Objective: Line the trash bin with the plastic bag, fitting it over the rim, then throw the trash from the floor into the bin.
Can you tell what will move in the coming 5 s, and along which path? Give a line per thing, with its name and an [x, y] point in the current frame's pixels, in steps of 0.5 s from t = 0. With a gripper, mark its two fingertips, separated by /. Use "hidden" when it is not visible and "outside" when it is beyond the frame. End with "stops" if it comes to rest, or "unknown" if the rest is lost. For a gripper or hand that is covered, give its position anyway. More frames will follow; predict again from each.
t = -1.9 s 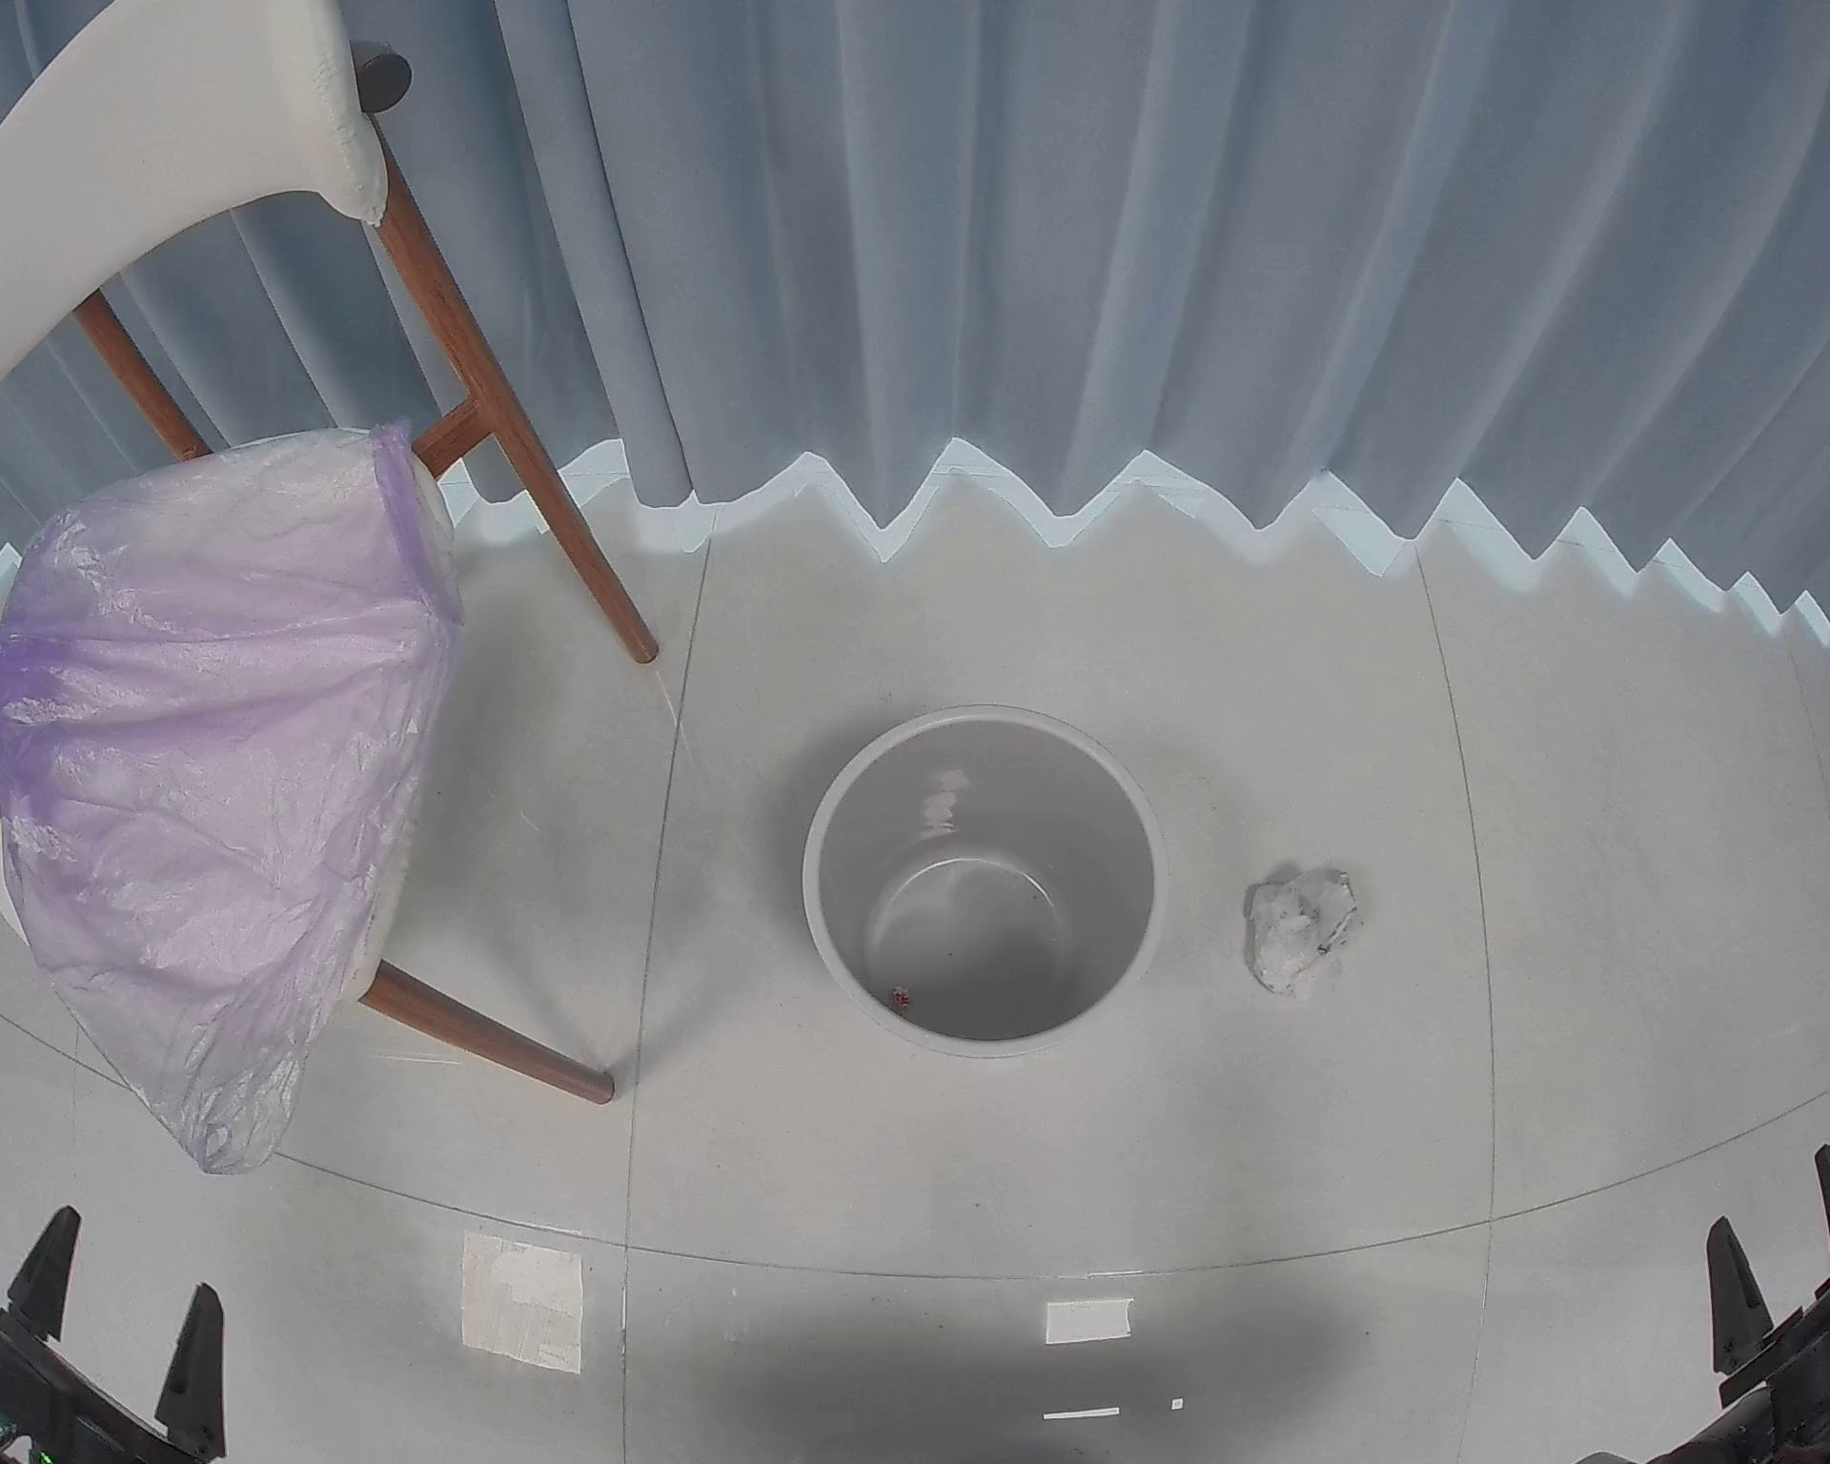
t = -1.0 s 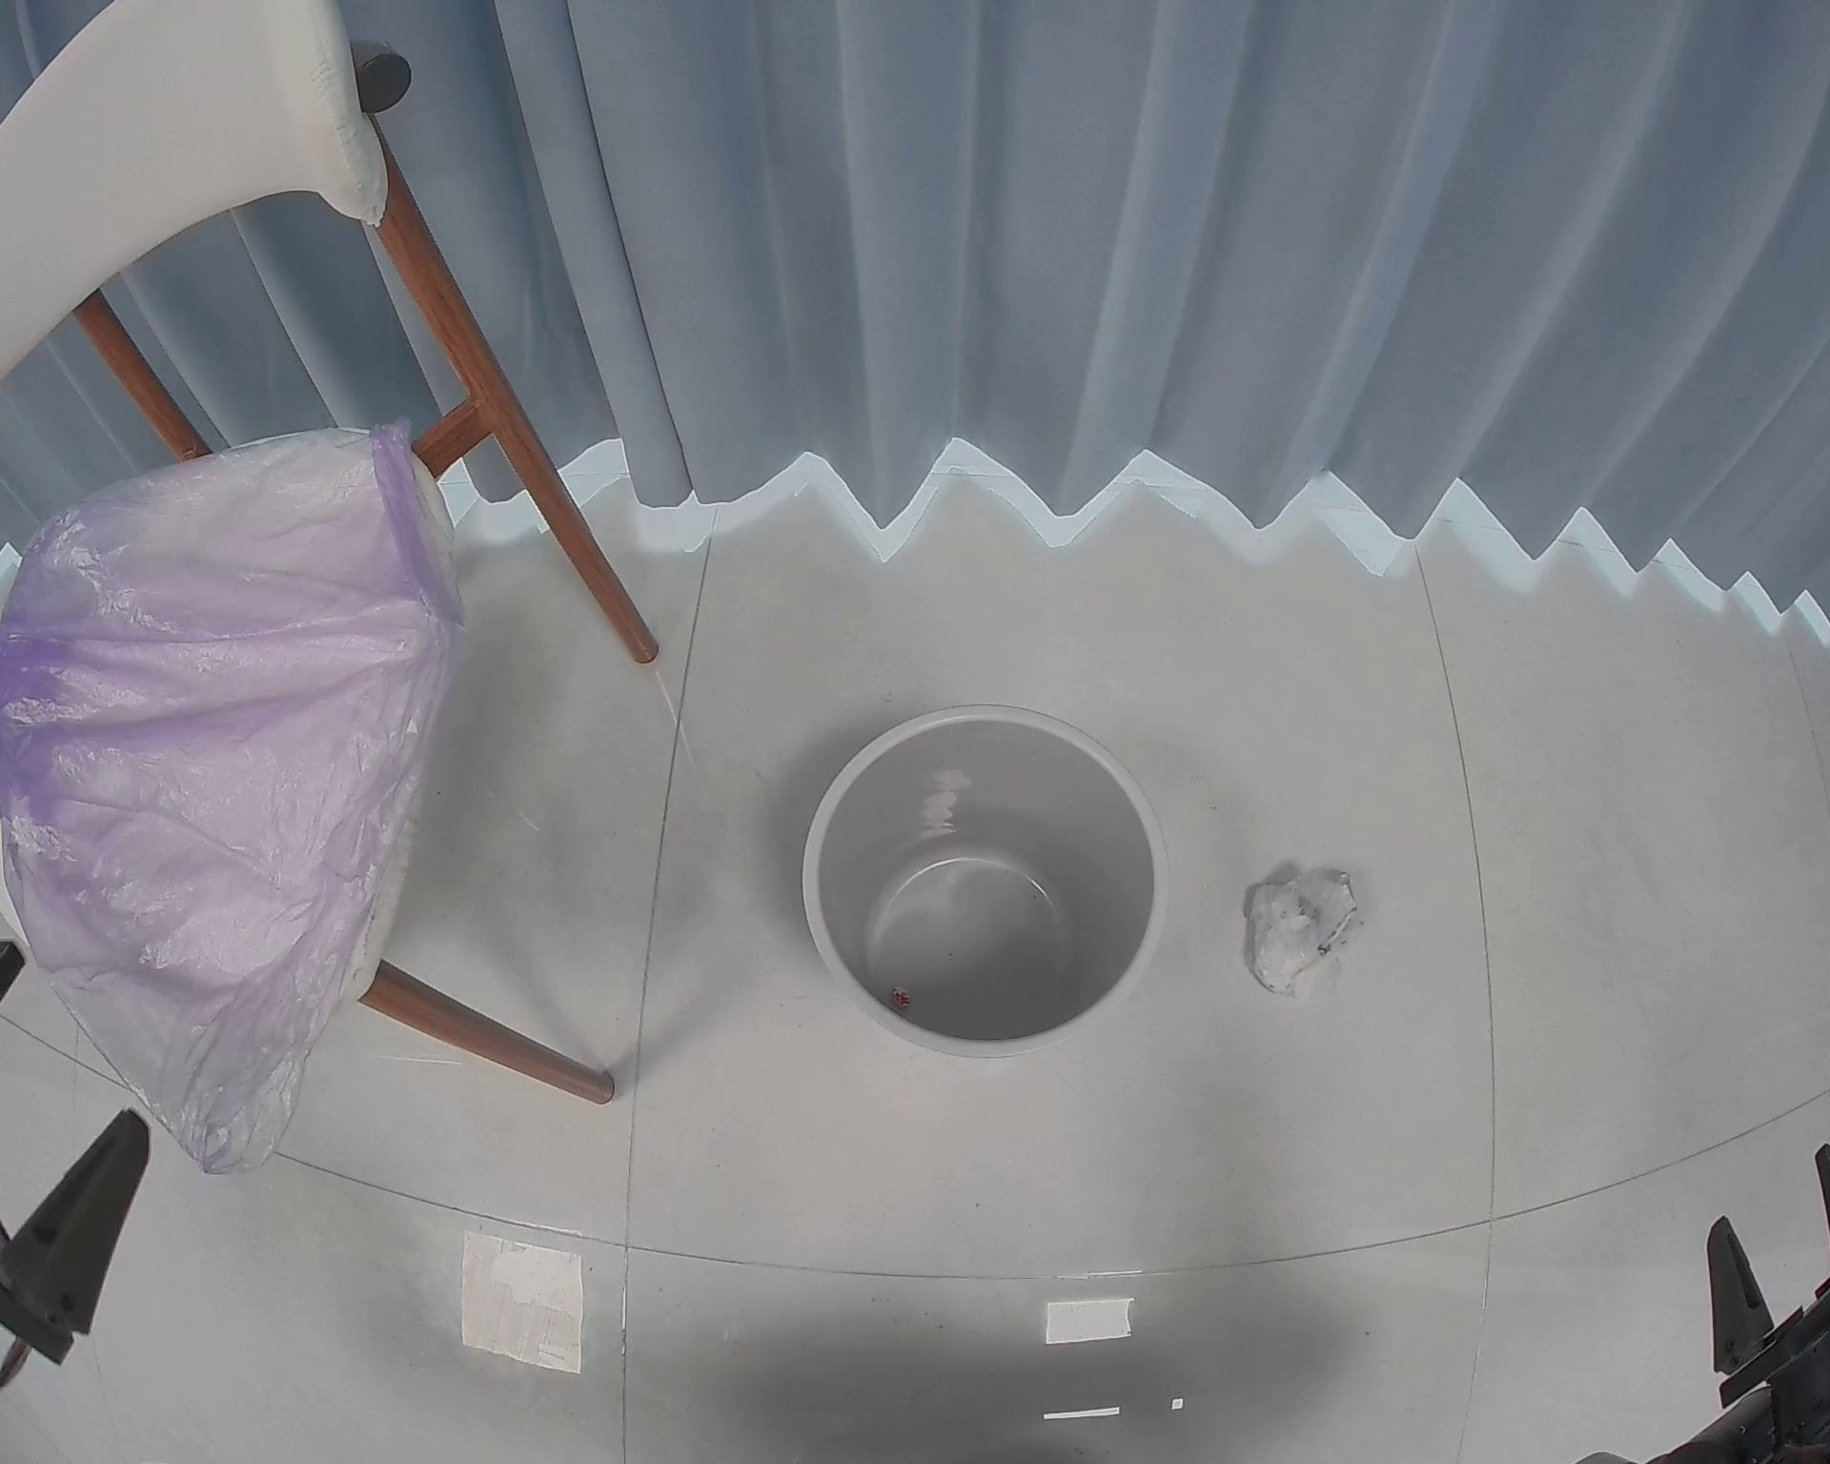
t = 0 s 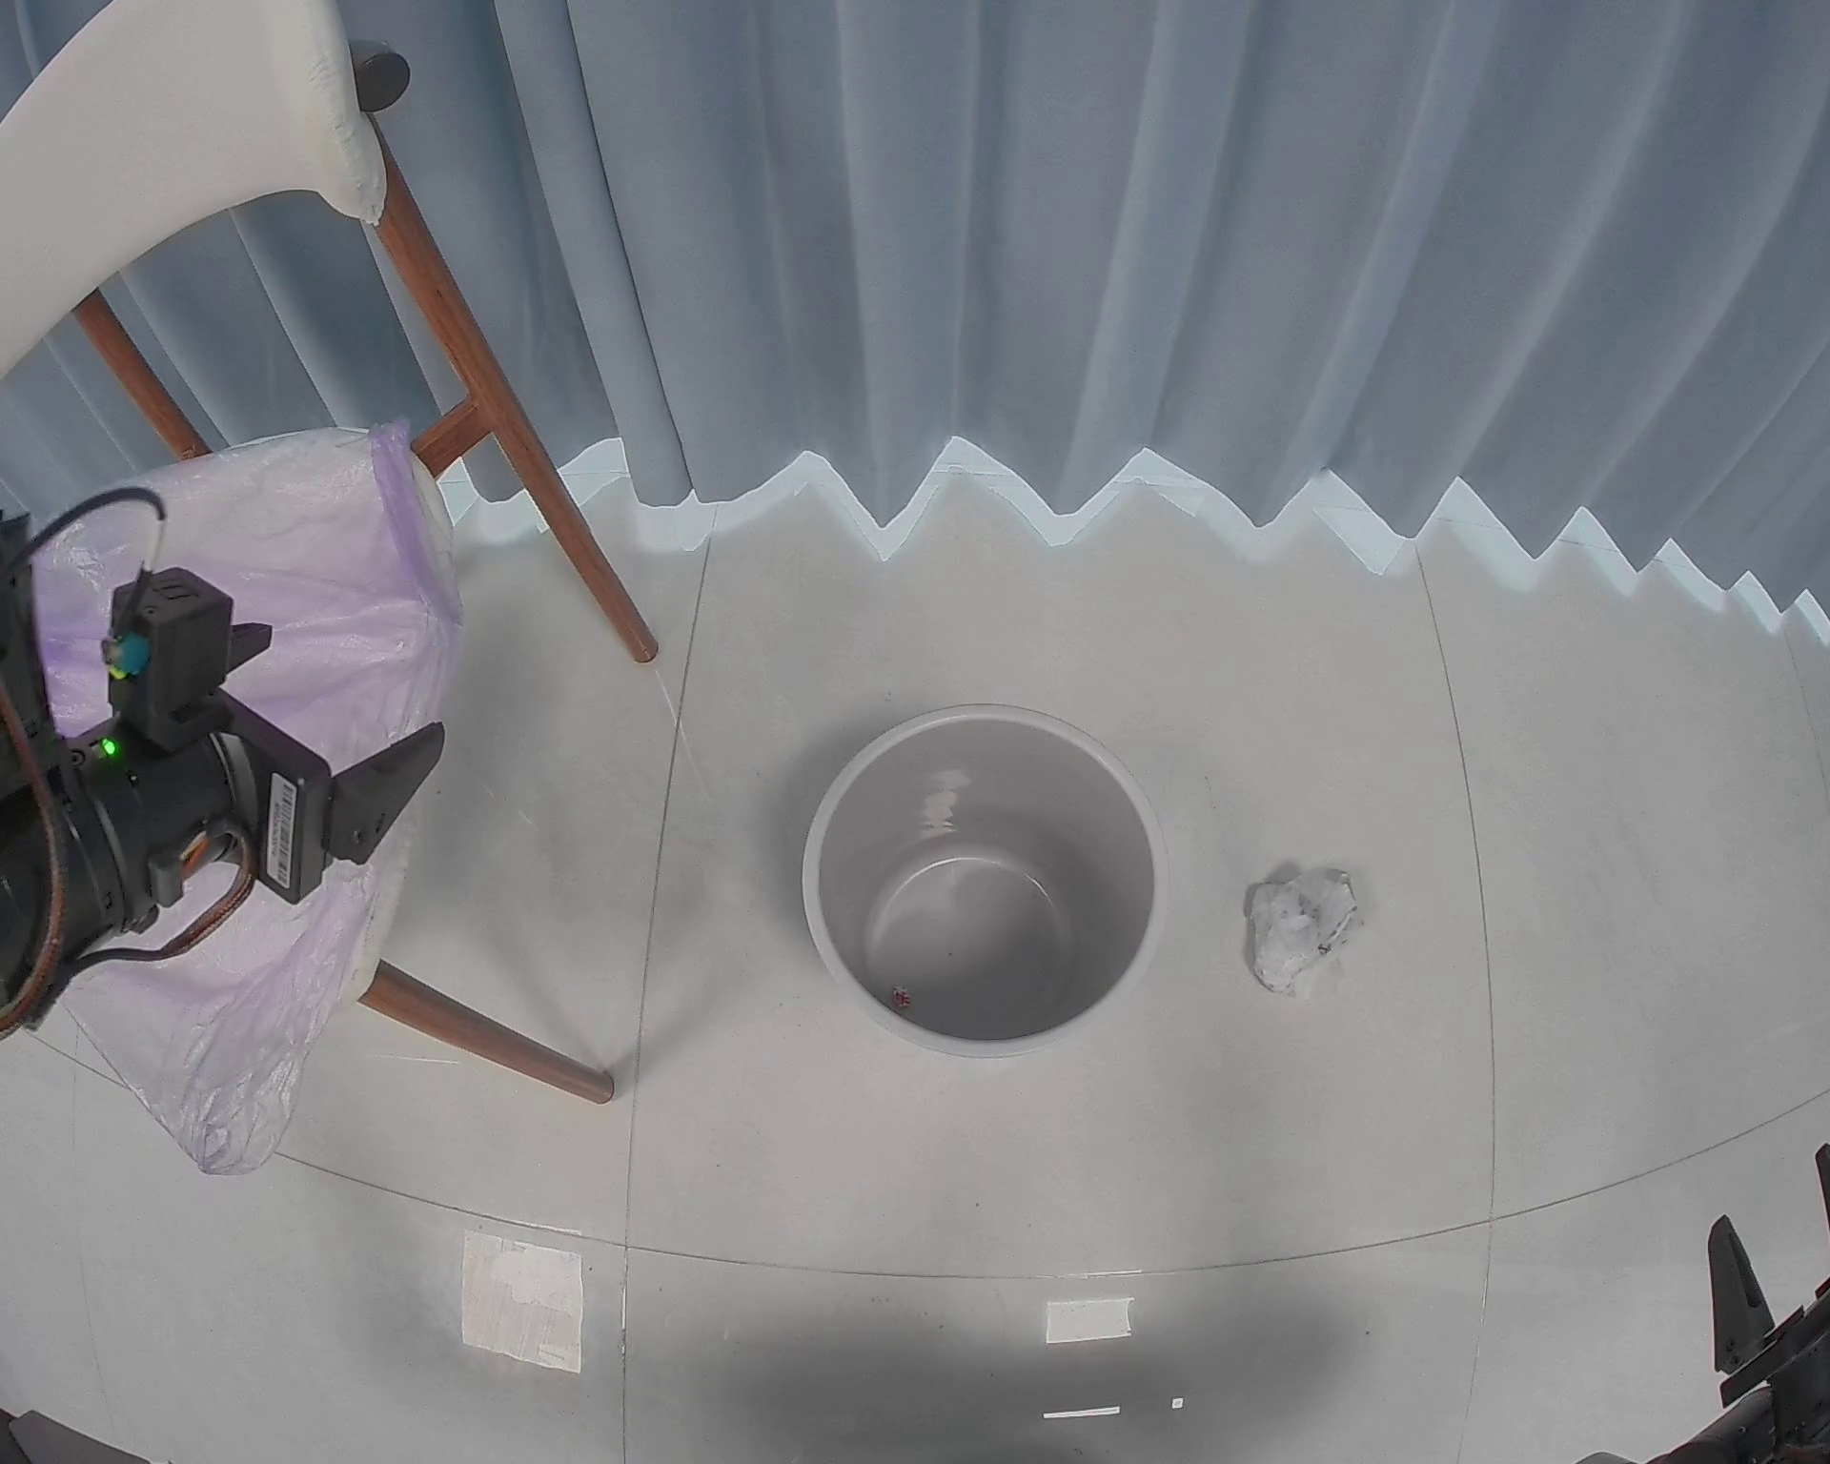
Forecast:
purple plastic bag: [223, 749] [223, 749] [223, 749] [227, 753] [236, 764] [272, 762] [379, 763] [507, 774] [638, 786] [721, 764] [809, 746]
robot's left gripper: [272, 639]/[433, 738] [315, 649]/[474, 732] [324, 643]/[472, 725] [368, 653]/[479, 716] [407, 693]/[417, 698] [383, 614]/[393, 617] [500, 526]/[510, 529] [720, 517]/[732, 521] [876, 513]/[891, 517] [957, 446]/[972, 449] [1054, 415]/[1070, 418]

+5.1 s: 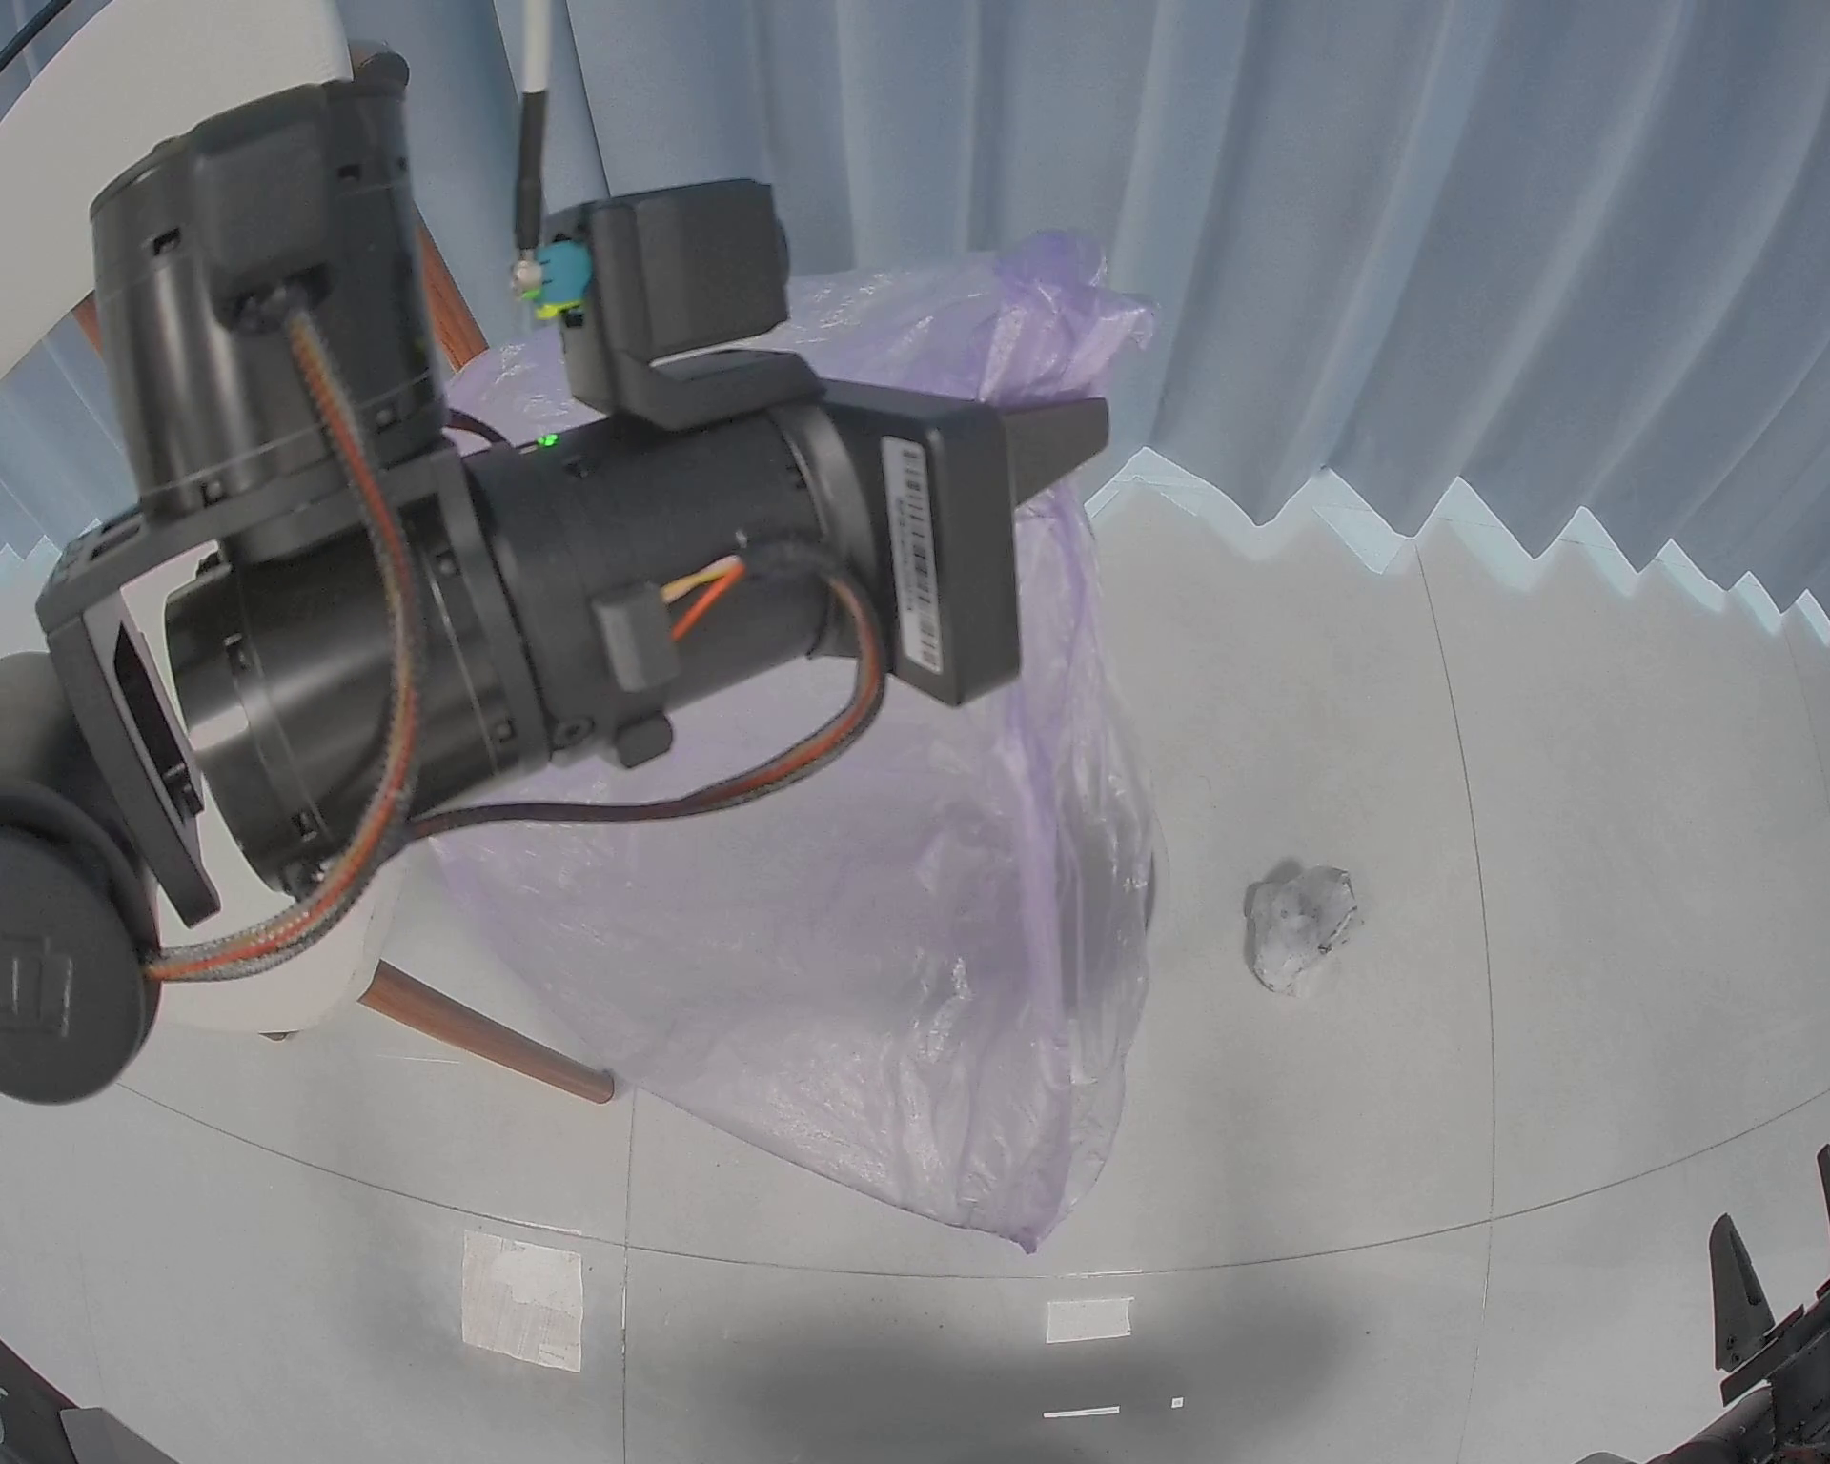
purple plastic bag: [826, 743] [938, 755] [1081, 815] [1058, 755] [979, 726] [925, 751] [927, 795] [966, 852] [966, 893] [966, 934] [968, 967]
robot's left gripper: [1083, 418]/[1100, 421] [1158, 420]/[1174, 424] [1124, 441]/[1140, 444] [990, 438]/[1004, 441] [913, 411]/[927, 414] [884, 430]/[897, 432] [1020, 633]/[1033, 638] [942, 672]/[953, 678] [980, 696]/[990, 701] [973, 712]/[983, 717] [974, 758]/[985, 761]

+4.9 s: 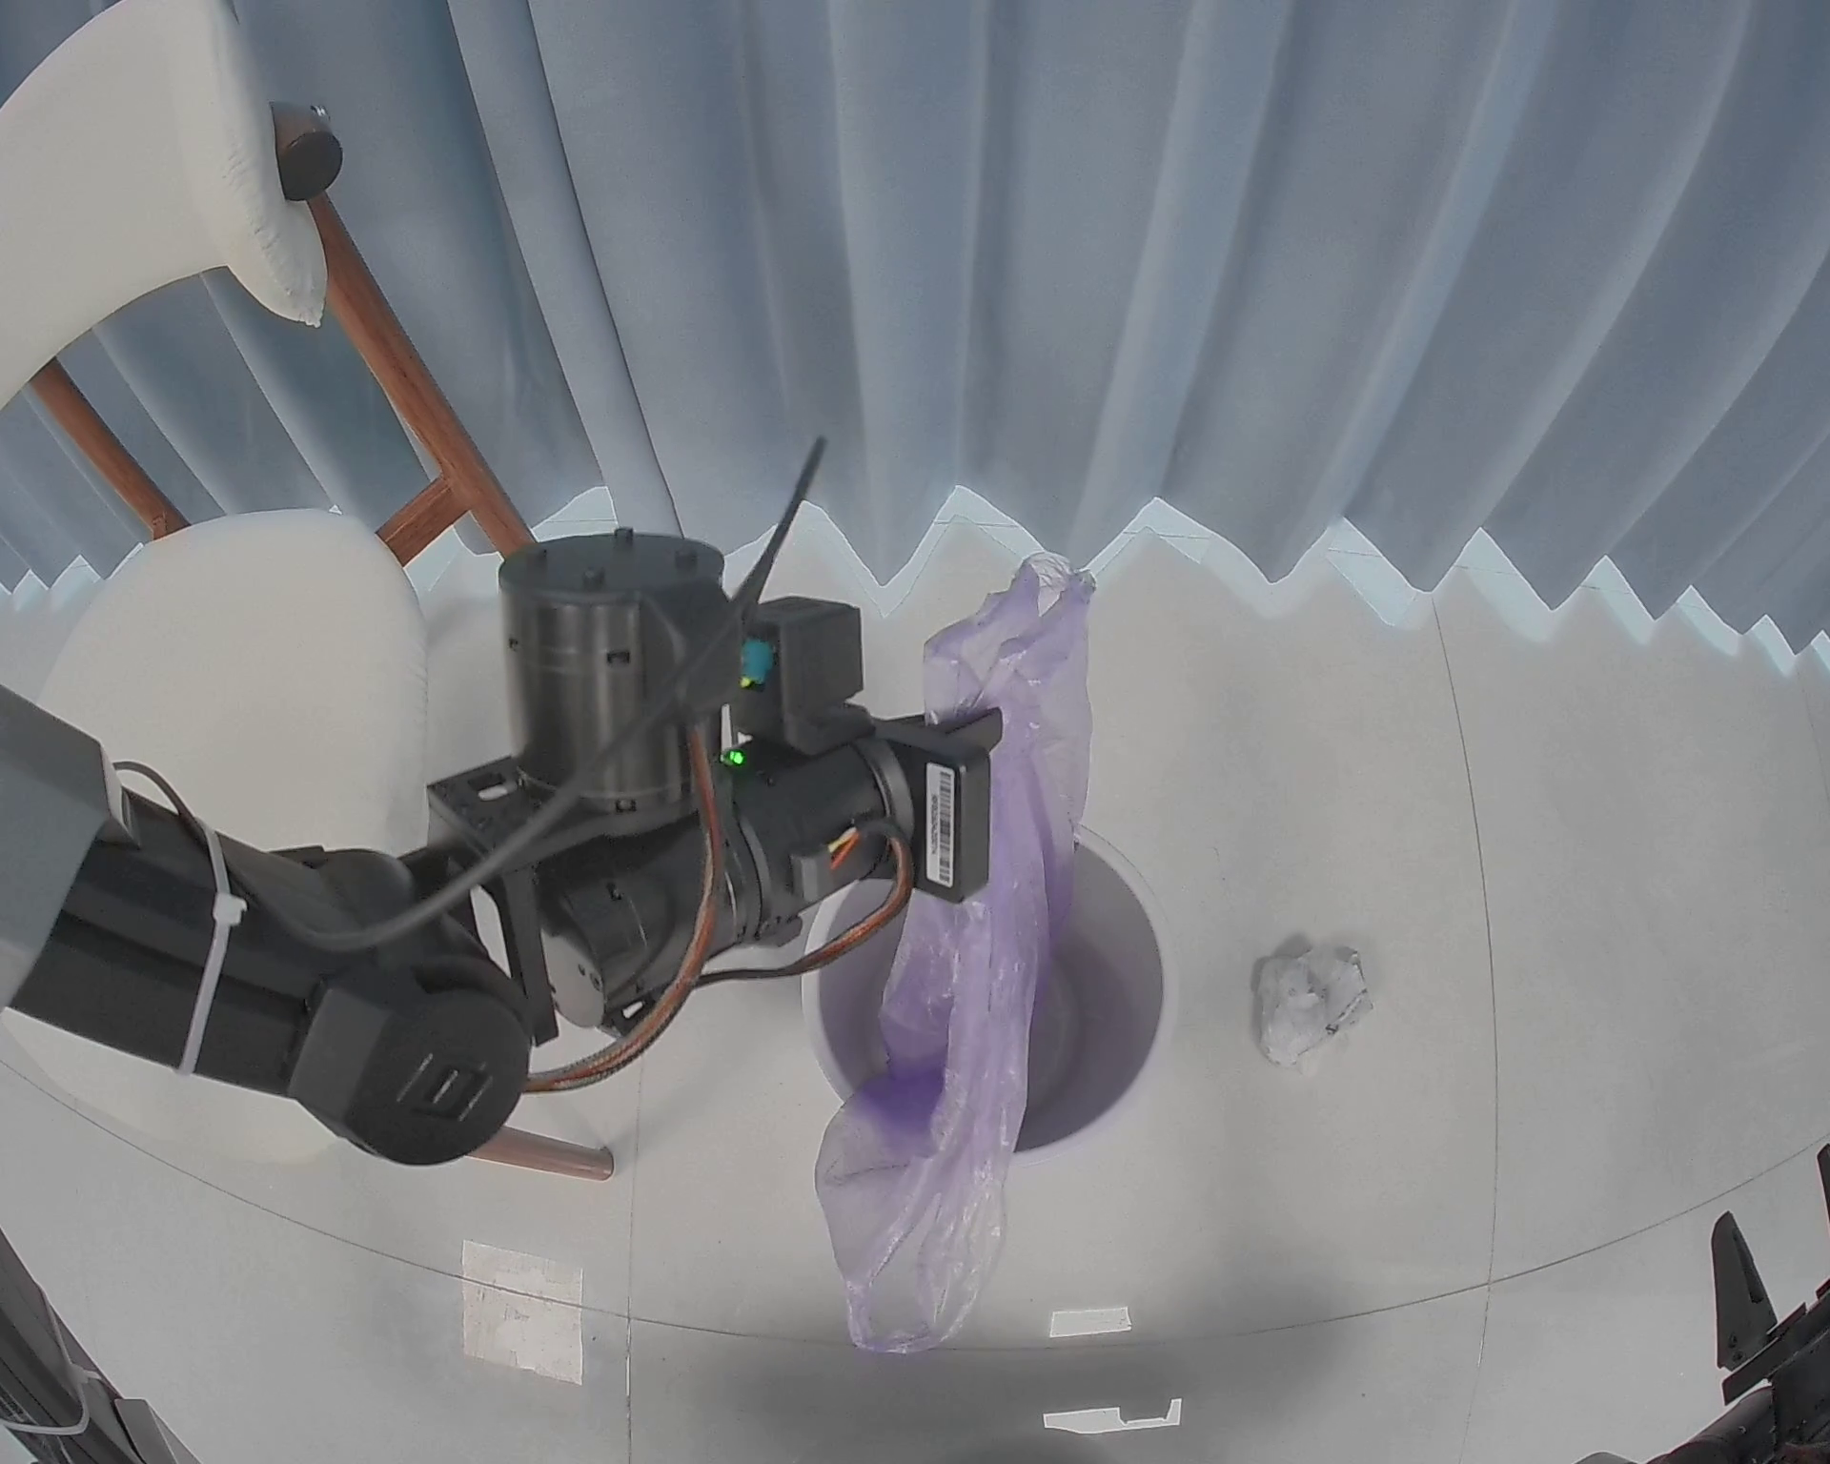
purple plastic bag: [966, 967] [975, 971] [987, 996] [1004, 1021] [1015, 1024] [1021, 1024] [1031, 1007] [1042, 989] [1052, 969] [1064, 978] [1067, 1008]
robot's left gripper: [982, 723]/[993, 726] [949, 791]/[960, 798] [970, 832]/[979, 843] [1011, 918]/[1018, 930] [1014, 933]/[1021, 945] [1005, 925]/[1012, 936] [1032, 890]/[1040, 901] [1019, 870]/[1068, 927] [919, 940]/[1075, 1121] [916, 1027]/[1141, 1179] [789, 657]/[1002, 580]
robot's right gripper: [1726, 1221]/[1822, 1160] [1750, 1165]/[1804, 1083] [1534, 1002]/[1575, 1027] [1221, 837]/[1332, 908] [1087, 779]/[1213, 853] [1051, 810]/[1182, 870] [1105, 786]/[1113, 790] [1112, 686]/[1120, 691] [1139, 672]/[1145, 678] [1159, 669]/[1166, 674] [1167, 710]/[1174, 715]

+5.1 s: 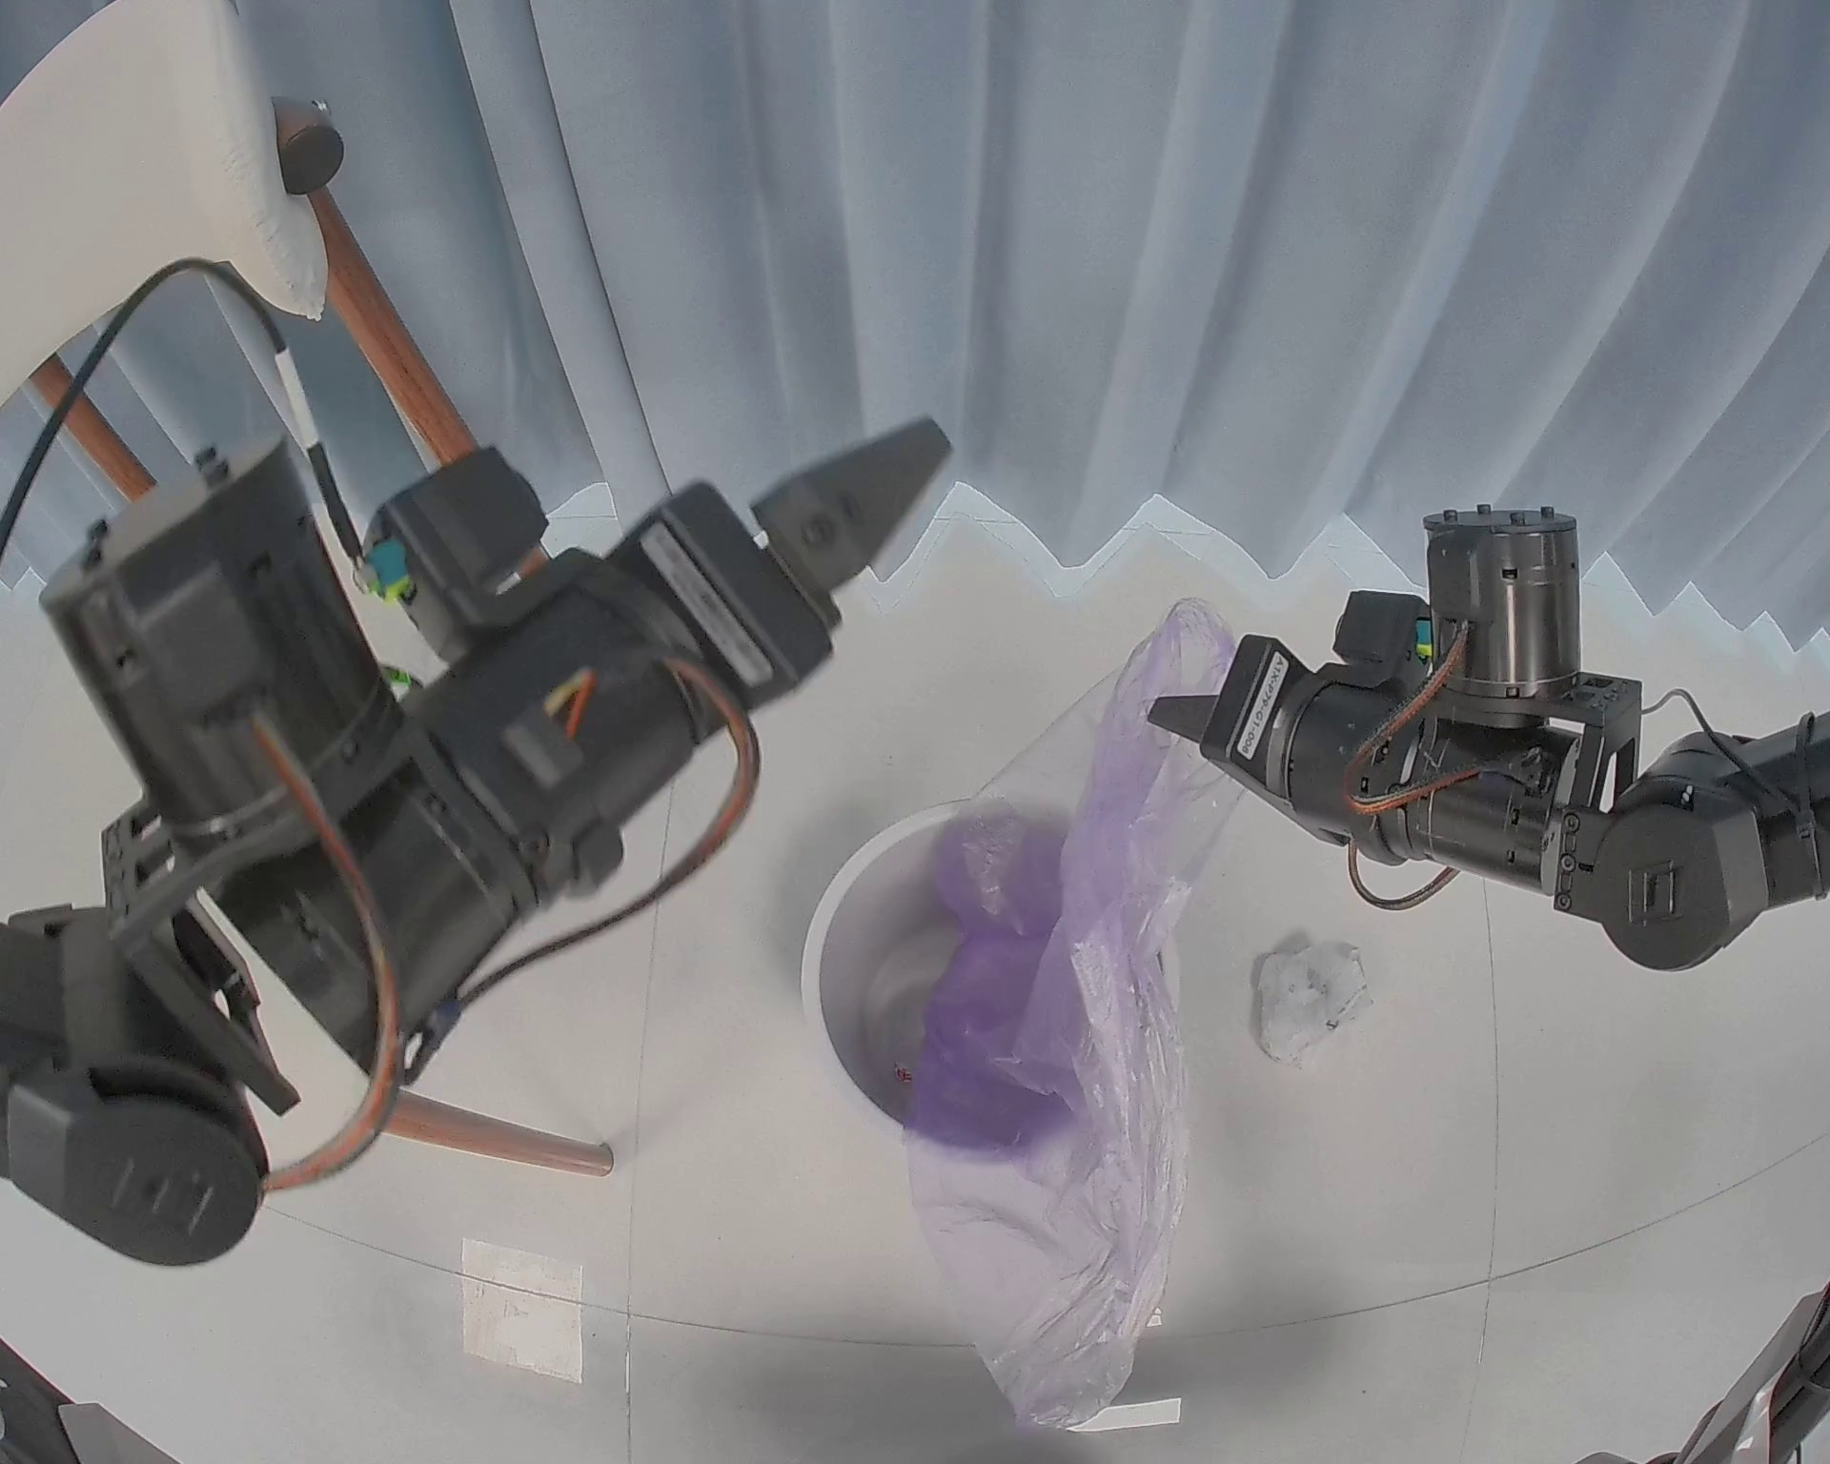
purple plastic bag: [1067, 1015] [1073, 1019] [1079, 1023] [1089, 1029] [1099, 1033] [1104, 1024] [1108, 1019] [1095, 1015] [1076, 1012] [1058, 1009] [1038, 972]
robot's left gripper: [748, 565]/[926, 437] [766, 706]/[948, 592] [839, 884]/[1040, 901] [921, 1045]/[1116, 1137] [1013, 1074]/[1192, 1165] [1030, 1102]/[1195, 1184] [1034, 1103]/[1193, 1177] [968, 1093]/[1128, 1163] [1010, 1049]/[1018, 1052] [880, 919]/[888, 920] [776, 860]/[784, 861]
robot's right gripper: [1160, 722]/[1168, 727] [1156, 751]/[1164, 755] [1188, 756]/[1196, 760] [1207, 794]/[1214, 798] [1210, 809]/[1217, 813] [1213, 790]/[1221, 794] [1223, 783]/[1230, 787] [1227, 779]/[1234, 783] [1244, 784]/[1251, 787] [1214, 806]/[1220, 807] [1239, 805]/[1244, 806]

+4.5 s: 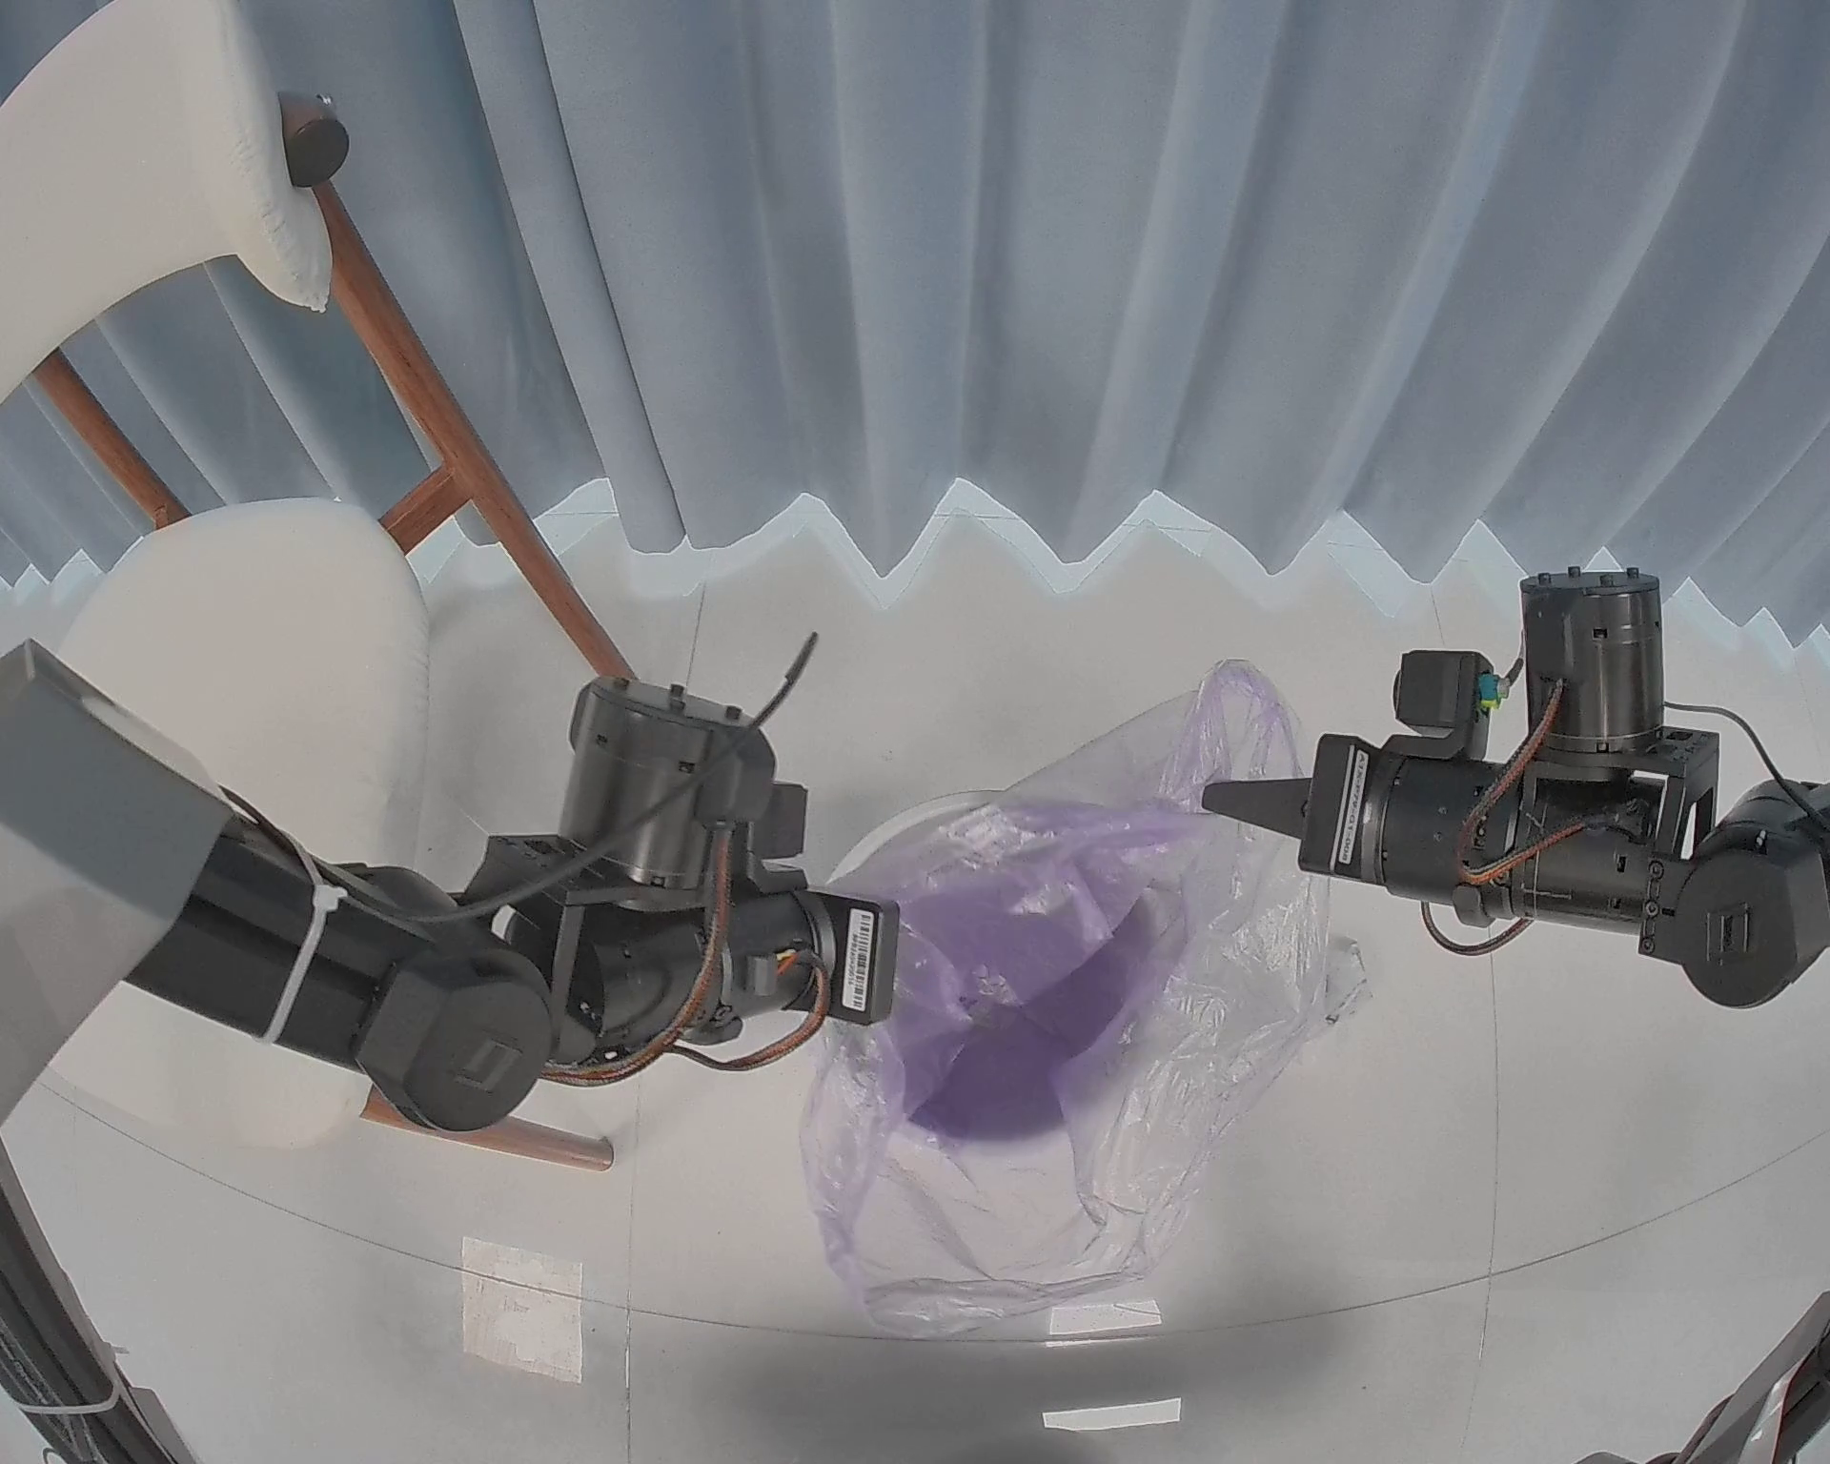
purple plastic bag: [1058, 1009] [1038, 972] [1019, 934] [1004, 846] [987, 824] [993, 822] [988, 826] [975, 826] [968, 813] [995, 813] [1008, 820]
robot's left gripper: [880, 919]/[888, 920] [776, 860]/[784, 861] [804, 796]/[811, 796] [795, 740]/[802, 740] [756, 735]/[762, 734] [788, 774]/[795, 774] [785, 744]/[792, 744] [773, 735]/[780, 734] [753, 728]/[760, 727] [682, 760]/[689, 759] [709, 842]/[716, 842]
robot's right gripper: [1214, 806]/[1220, 807] [1239, 805]/[1244, 806] [1255, 810]/[1261, 810] [1240, 725]/[1245, 726] [1207, 701]/[1212, 702] [1186, 644]/[1258, 690] [1187, 681]/[1277, 774] [1054, 699]/[1161, 790] [1115, 731]/[1121, 736] [1253, 797]/[1258, 798] [1243, 758]/[1248, 759]

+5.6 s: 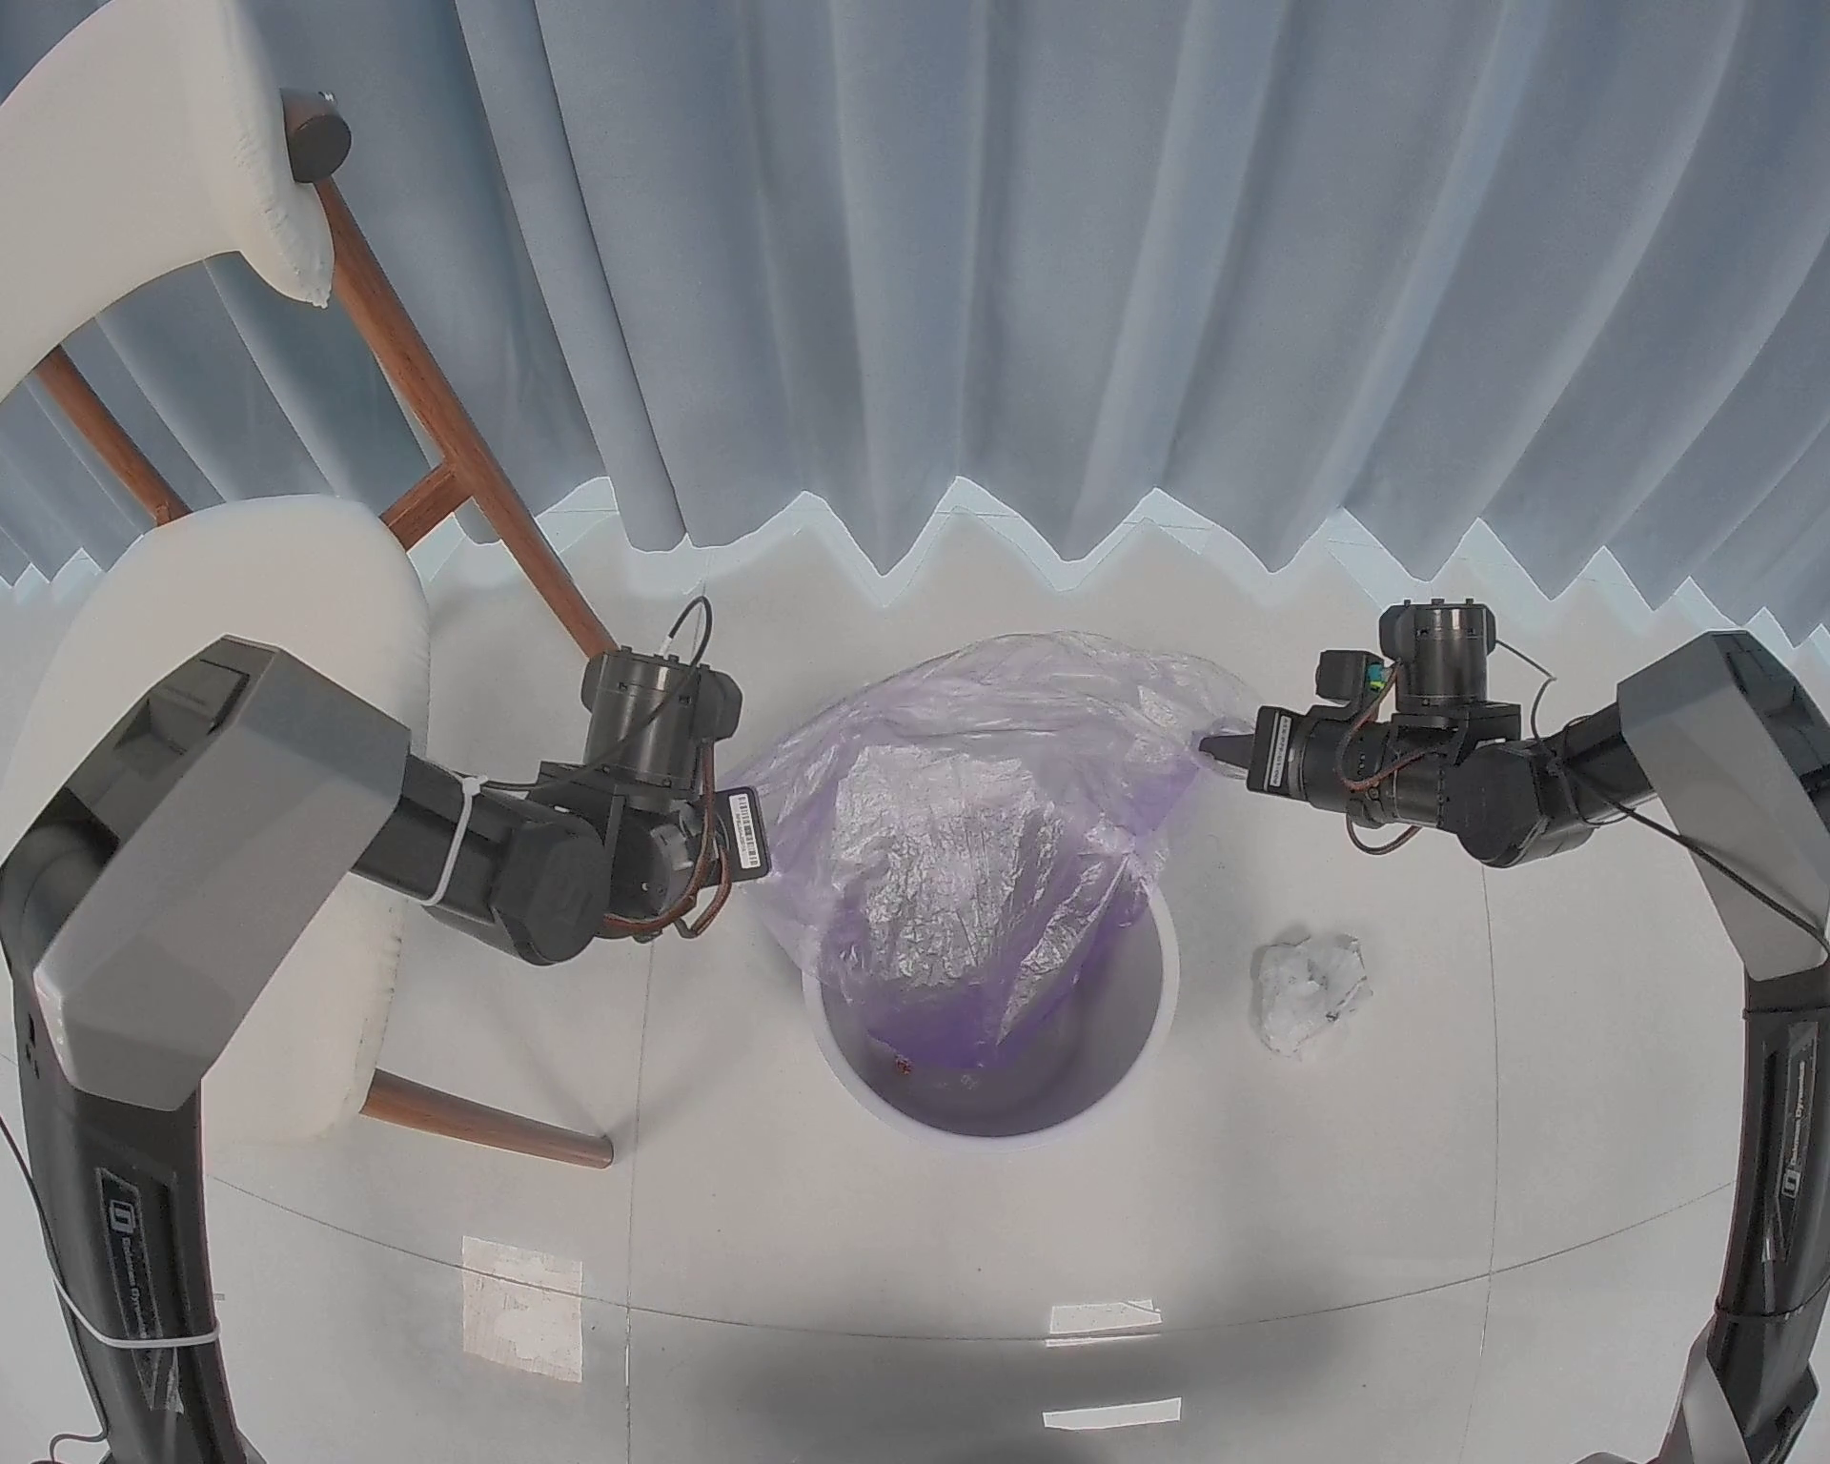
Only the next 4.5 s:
purple plastic bag: [992, 832] [984, 895] [978, 938] [982, 944] [985, 950] [979, 953] [965, 954] [952, 955] stops
robot's left gripper: [698, 833]/[705, 832] [690, 915]/[696, 914] [677, 990]/[684, 989] [737, 983]/[744, 982] [711, 1050]/[718, 1050] [643, 1014]/[783, 1004] [559, 963]/[696, 936] [400, 811]/[511, 749] [308, 840]/[405, 791] [301, 840]/[398, 794]
robot's right gripper: [1208, 754]/[1213, 755] [1218, 825]/[1223, 826] [1247, 903]/[1251, 904] [1258, 913]/[1262, 914] [1280, 937]/[1286, 937] [1275, 885]/[1342, 929] [1206, 873]/[1287, 967] [1050, 876]/[1162, 961] [972, 893]/[1092, 969] [995, 918]/[1044, 947]

